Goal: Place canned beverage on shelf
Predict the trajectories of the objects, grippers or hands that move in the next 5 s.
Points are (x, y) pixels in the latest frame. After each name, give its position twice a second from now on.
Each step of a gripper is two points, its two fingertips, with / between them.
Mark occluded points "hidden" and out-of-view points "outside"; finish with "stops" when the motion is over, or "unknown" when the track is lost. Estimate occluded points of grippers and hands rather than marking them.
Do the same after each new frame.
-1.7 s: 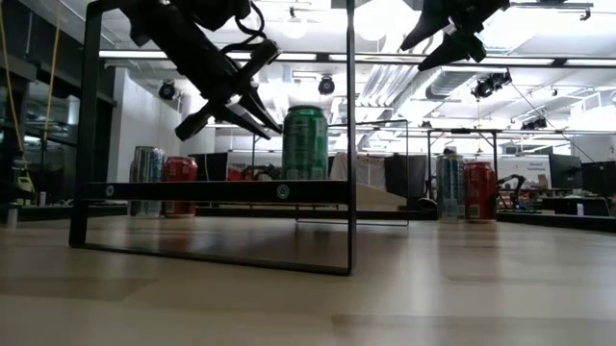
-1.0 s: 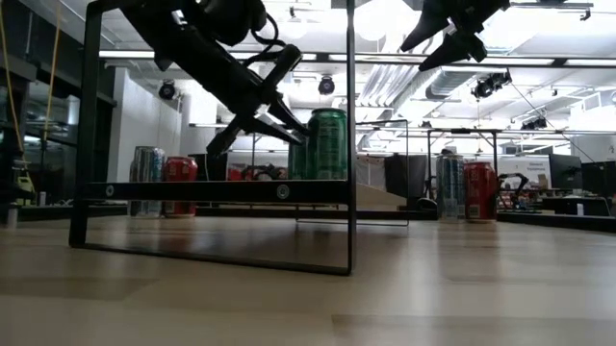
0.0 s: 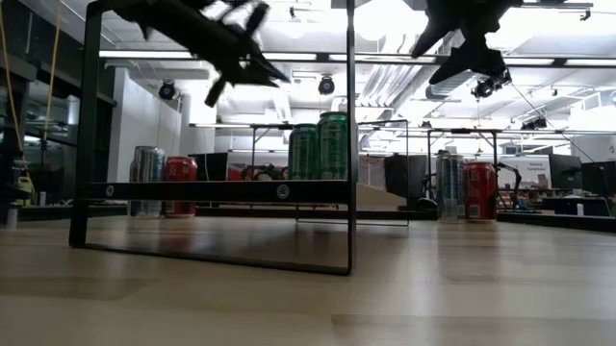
robot's left gripper: (280, 86)/(280, 86) (250, 37)/(250, 37) (247, 38)/(247, 38) (246, 40)/(246, 40) (245, 42)/(245, 42) (244, 44)/(244, 44) (252, 100)/(252, 100) (268, 130)/(268, 130) (270, 132)/(270, 132) (252, 34)/(252, 33) outside
robot's right gripper: (413, 62)/(427, 83) (357, 111)/(357, 112) (368, 95)/(368, 95) (345, 137)/(345, 137) (346, 147)/(346, 147) (343, 144)/(343, 144) (312, 138)/(312, 138) (322, 138)/(322, 138) (323, 140)/(323, 140) (351, 36)/(351, 36) outside

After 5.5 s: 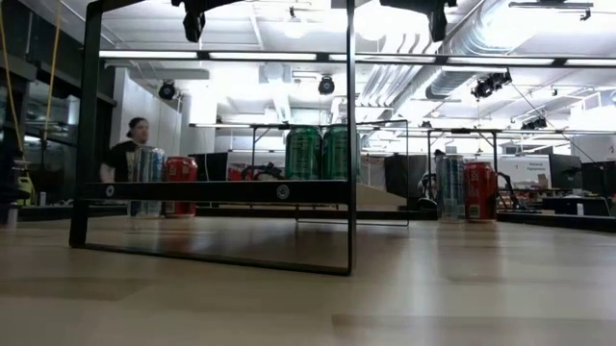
green soda can: hidden hidden hidden hidden hidden hidden hidden hidden hidden (447, 8) (377, 22)
robot's left gripper: outside (243, 2)/(243, 2) outside outside outside outside outside outside outside outside (292, 2)/outside
robot's right gripper: (380, 1)/(380, 2) outside outside outside outside outside outside outside outside outside outside/(369, 21)

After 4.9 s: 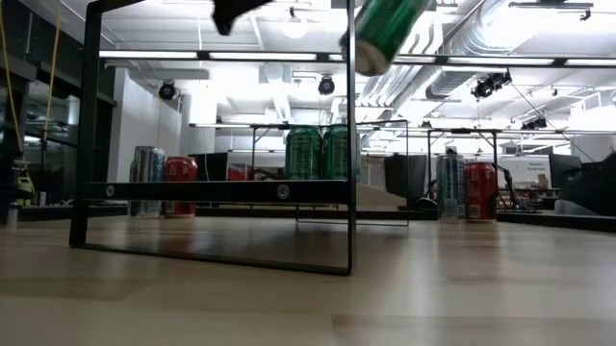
green soda can: (387, 23) (337, 18) (315, 15) (283, 27) (282, 25) (290, 18) (294, 15) (291, 20) (289, 24) (292, 23) (305, 22)
robot's left gripper: outside (332, 31)/outside (328, 45)/(329, 21) (291, 61)/(292, 43) (267, 49)/(268, 23) (299, 39)/(300, 9) (316, 39)/(319, 12) (284, 38)/(302, 33) (287, 45)/(307, 39) (310, 32)/(326, 24) (299, 37)/(317, 33)
robot's right gripper: outside/(386, 23) outside/(338, 20) outside/(324, 12) outside/(338, 20) (386, 37)/(385, 72) outside/(309, 31) outside/(301, 21) outside/(314, 23) outside/(310, 23) outside/(305, 19) outside/(306, 22)

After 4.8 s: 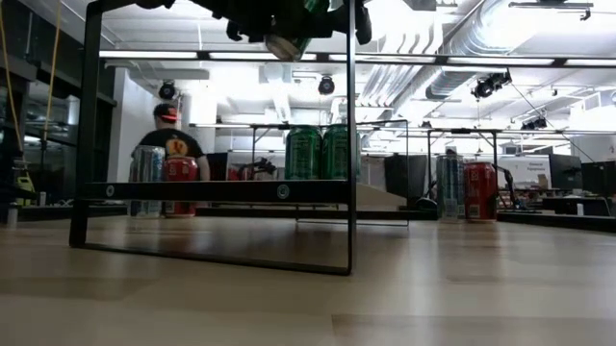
green soda can: (295, 21) (320, 23) (343, 44) (364, 92) (386, 141) (389, 152) (389, 154) stops
black metal-framed shelf: (245, 159) (245, 159) (245, 159) (245, 159) (245, 159) (250, 159) (256, 159) stops
robot's left gripper: (298, 37)/(316, 34) (295, 38)/(318, 36) (258, 58)/(274, 44) (216, 46)/(231, 13) (209, 44)/(227, 12) stops
robot's right gripper: outside/(306, 21) outside/(313, 22) outside/(362, 33) (374, 76)/(379, 99) (365, 125)/(380, 136) (363, 131)/(384, 141) (361, 108)/(382, 122) (389, 60)/(397, 84) (435, 129)/(436, 130) (407, 143)/(407, 143) (400, 152)/(400, 152)

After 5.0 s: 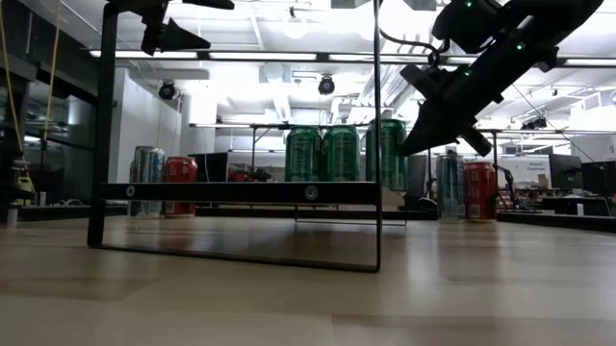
slim silver-blue can: (148, 182) (148, 182) (148, 182) (148, 182) (148, 182) (148, 182) (148, 182) (148, 182) (150, 180) (154, 176) (177, 124)
robot's left gripper: (211, 45)/(227, 14) (211, 44)/(227, 15) (214, 13)/outside outside outside (219, 22)/(220, 17) (155, 119)/(182, 115) (128, 145)/(164, 147) (130, 157)/(163, 161) (142, 150)/(153, 150) (160, 95)/(165, 93)
robot's right gripper: (400, 152)/(400, 152) (394, 147)/(394, 147) (377, 21)/(377, 21) outside outside outside/(351, 10) outside/(353, 23) stops

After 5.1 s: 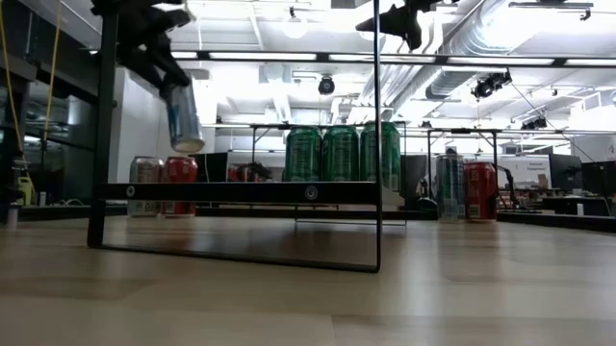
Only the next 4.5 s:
slim silver-blue can: (182, 113) (238, 110) (290, 137) (293, 150) stops
robot's left gripper: (167, 89)/(171, 87) (235, 58)/(236, 56) (281, 109)/(281, 109) (285, 124)/(285, 124) (282, 129)/(283, 129) (269, 109)/(271, 109) (256, 59)/(260, 51) (239, 3)/outside (208, 6)/(208, 5) (202, 6)/(202, 6)
robot's right gripper: outside/(355, 27) outside/(355, 27) outside/(357, 32) (350, 1)/(357, 32) (350, 0)/(357, 33) (350, 0)/(357, 32) outside/(357, 33) outside/(357, 33) outside/(358, 34) (333, 31)/(337, 44)

